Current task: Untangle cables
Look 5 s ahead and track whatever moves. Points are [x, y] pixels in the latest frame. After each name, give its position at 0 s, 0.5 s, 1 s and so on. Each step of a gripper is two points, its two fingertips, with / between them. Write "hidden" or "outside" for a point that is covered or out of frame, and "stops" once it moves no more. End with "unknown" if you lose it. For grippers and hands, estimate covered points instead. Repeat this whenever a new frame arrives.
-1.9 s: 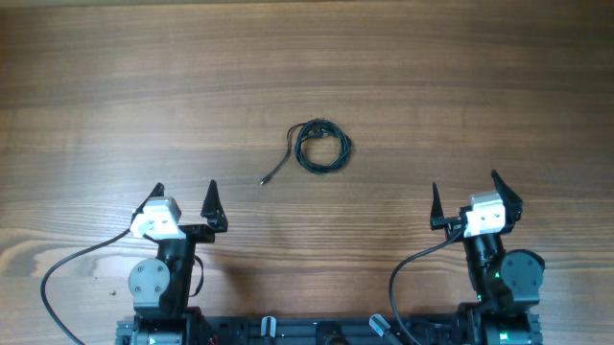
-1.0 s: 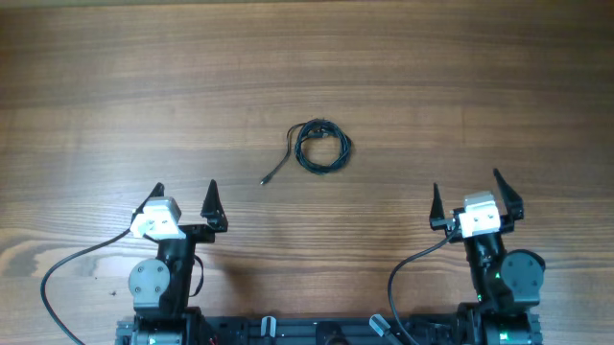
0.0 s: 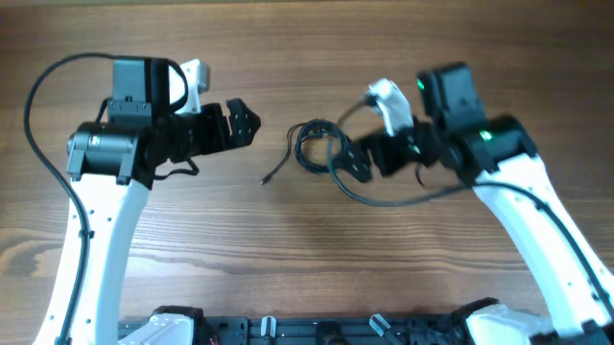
black cable: [322, 146] [322, 146] [322, 146] [319, 147] [338, 97] [321, 103] [314, 133] [311, 124] [324, 126] [310, 134] [301, 137]
black cable: [322, 147] [322, 147] [322, 147] [319, 148] [337, 99] [320, 105] [313, 135] [310, 126] [323, 128] [309, 136] [299, 141]
thin black cable: [313, 149] [313, 149] [313, 149] [310, 147] [334, 108] [320, 117] [310, 144] [310, 140] [318, 150] [303, 159] [293, 165]
robot's left gripper: [213, 133]/[258, 122] [228, 132]/[251, 127] [237, 138]/[257, 134] [228, 144]/[263, 138] [292, 99]/[322, 102] [301, 93]/[317, 95] [284, 133]/[284, 133] [272, 120]/[272, 120] [299, 126]/[299, 126] [249, 116]/[273, 118] [262, 117]/[285, 118]
robot's right gripper: [335, 157]/[370, 138] [324, 131]/[354, 126] [326, 137]/[348, 132] [340, 136]/[341, 136] [357, 91]/[358, 91] [329, 101]/[329, 101] [425, 97]/[425, 97] [376, 105]/[389, 99] [337, 115]/[338, 115] [330, 120]/[330, 120] [305, 127]/[305, 127]

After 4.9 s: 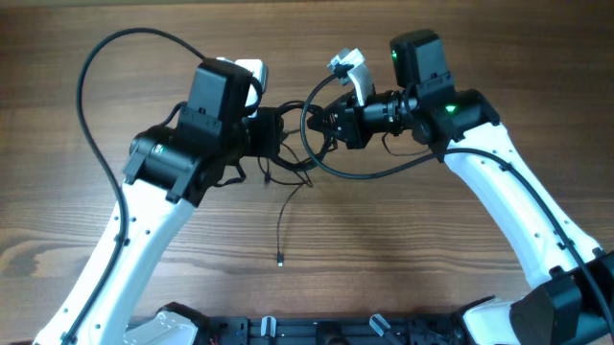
black cable: [301, 137] [301, 139] [283, 124] [276, 125] [283, 129] [291, 126] [293, 115] [299, 182] [307, 193] [307, 193] [303, 181]
black cable: [298, 141] [299, 142] [281, 130] [273, 131] [279, 136] [285, 133] [285, 122] [295, 185] [306, 196] [306, 196] [302, 191]
thin black cable: [292, 165] [296, 165] [281, 155] [273, 156] [268, 167] [263, 173] [262, 166] [267, 197] stops
robot's left gripper: [258, 122]/[281, 124] [279, 114]/[279, 114] [265, 114]/[265, 114] [261, 113]/[261, 113] [253, 123]/[253, 123] [238, 127]/[254, 128] [256, 124]/[263, 125] [241, 125]/[264, 126] [233, 124]/[247, 123] [228, 127]/[246, 127] [231, 117]/[249, 116]
robot's right gripper: [310, 123]/[310, 122] [304, 132]/[304, 131] [324, 134]/[366, 127] [281, 134]/[292, 127] [364, 122]/[365, 122] [298, 124]/[299, 123] [308, 98]/[309, 98] [321, 123]/[356, 81] [340, 204]/[382, 193] [291, 250]/[310, 213] [301, 238]/[313, 212]

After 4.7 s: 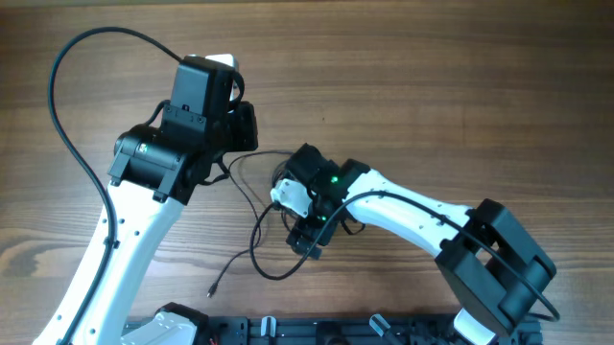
black cable: [307, 193] [301, 173] [295, 153] [316, 132] [343, 110] [353, 113] [417, 110] [403, 168] [382, 180] [369, 187] [369, 184]
black cable: [306, 196] [300, 187] [294, 179] [308, 173] [328, 168] [341, 163] [317, 144] [235, 144] [241, 150] [247, 153] [238, 165]
thin black cable: [267, 201] [266, 198] [265, 194] [276, 194] [291, 194] [293, 192] [290, 177] [216, 177] [222, 183] [227, 187] [224, 189]
robot's left gripper: [231, 118]/[248, 117] [230, 117]/[249, 116] [226, 119]/[245, 118] [220, 109]/[269, 105] [284, 123]/[319, 129] [329, 144]/[351, 172] [264, 110]/[297, 118] [123, 142]/[147, 129] [225, 122]/[245, 126] [183, 216]/[226, 186] [270, 191]/[269, 165]
robot's right gripper: [296, 249]/[314, 212] [311, 225]/[311, 225] [286, 122]/[286, 121] [350, 52]/[350, 52] [349, 55]/[350, 55] [347, 50]/[347, 50] [477, 53]/[478, 53] outside [376, 92]/[410, 70] [296, 140]/[332, 97] [292, 135]/[327, 92]

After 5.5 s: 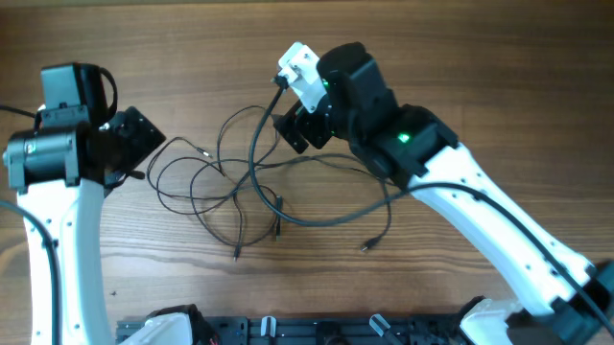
black cable: [369, 182] [369, 182] [360, 141] [343, 72] [309, 91] [384, 134] [391, 96] [384, 117] [338, 120] [339, 127] [360, 129]
black cable: [230, 177] [230, 177] [248, 136] [278, 67] [273, 115] [331, 134] [341, 129] [334, 134] [331, 142] [332, 143] [336, 139]
thin black cable: [221, 192] [221, 192] [234, 177] [257, 153] stops
robot's left gripper: [114, 171]/[150, 137] [110, 180]/[149, 146] [112, 185]/[151, 150] [157, 174]/[193, 147] [190, 165]/[231, 147] [190, 167]/[233, 148] [190, 167]/[233, 148] [190, 167]/[233, 149] [190, 168]/[233, 149] [216, 166]/[260, 158] [268, 144]/[303, 160]
robot's right gripper: [276, 117]/[314, 75] [251, 187]/[265, 156] [267, 117]/[267, 117] outside outside [394, 19]/[395, 19] outside outside outside outside outside

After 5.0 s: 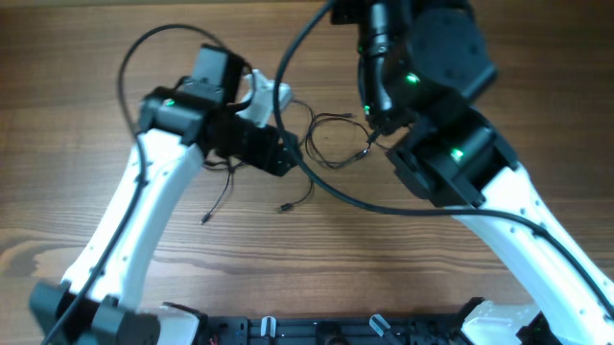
black cable: [360, 129] [377, 99] [431, 82] [510, 75] hidden hidden hidden hidden hidden hidden hidden
black cable: [336, 139] [343, 139] [330, 136] [303, 131] [293, 131] [301, 150] [305, 157] [304, 155] [304, 155] [308, 141] [329, 67]
robot's left gripper: [268, 144]/[303, 160] [356, 135]/[379, 161] [362, 159]/[362, 159] [291, 126]/[291, 126] [281, 135]/[281, 135] [266, 126]/[305, 146] [268, 105]/[310, 110] [205, 125]/[244, 104] [181, 143]/[224, 126] [180, 147]/[223, 130] [180, 154]/[224, 137]
robot's right gripper: outside outside outside outside outside outside [499, 63]/[526, 90] [311, 160]/[331, 127] [333, 185]/[354, 147] [341, 186]/[346, 178] outside

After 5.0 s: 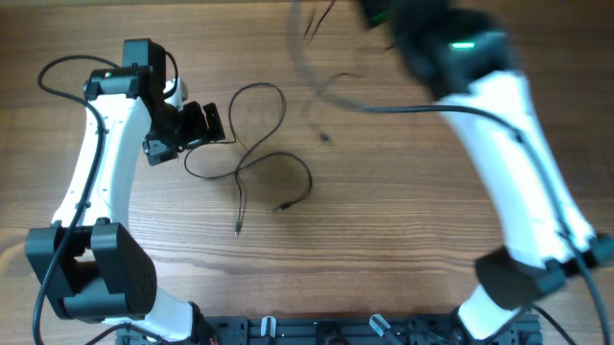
thin black cable: [249, 154] [249, 154] [249, 154] [249, 154] [249, 154] [249, 154] [249, 154] [249, 154] [245, 154] [239, 154] [341, 58]
robot's left gripper: [180, 154]/[224, 137] [182, 157]/[225, 139] [187, 156]/[229, 138] [193, 144]/[233, 127] [121, 145]/[177, 128] [114, 175]/[173, 155] stops
robot's right gripper: outside outside outside [539, 69]/[570, 98] [291, 122]/[314, 85] [231, 203]/[235, 162] [231, 167]/[262, 151] [234, 186]/[257, 164] [229, 191]/[250, 175] [239, 188]/[239, 188] outside

